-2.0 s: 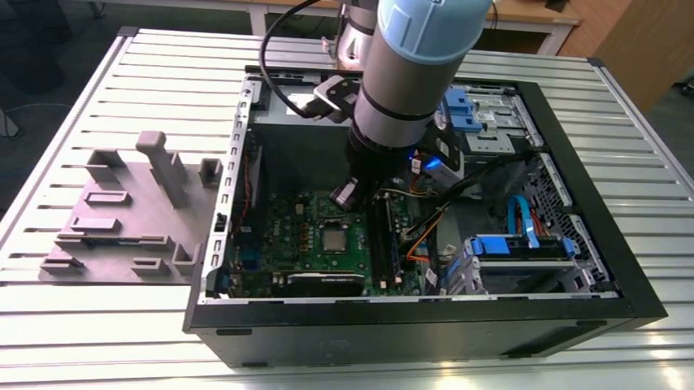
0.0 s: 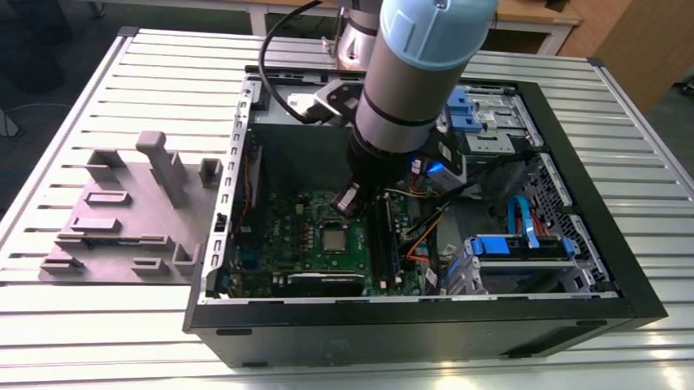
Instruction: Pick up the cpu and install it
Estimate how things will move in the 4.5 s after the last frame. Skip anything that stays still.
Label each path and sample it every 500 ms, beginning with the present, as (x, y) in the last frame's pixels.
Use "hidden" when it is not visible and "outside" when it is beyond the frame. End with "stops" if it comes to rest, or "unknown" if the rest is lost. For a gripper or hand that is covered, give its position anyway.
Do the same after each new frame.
metal CPU socket load plate: (334, 213) (334, 214) (334, 216) (334, 218) (334, 223) (334, 229) (334, 235) (334, 240) stops

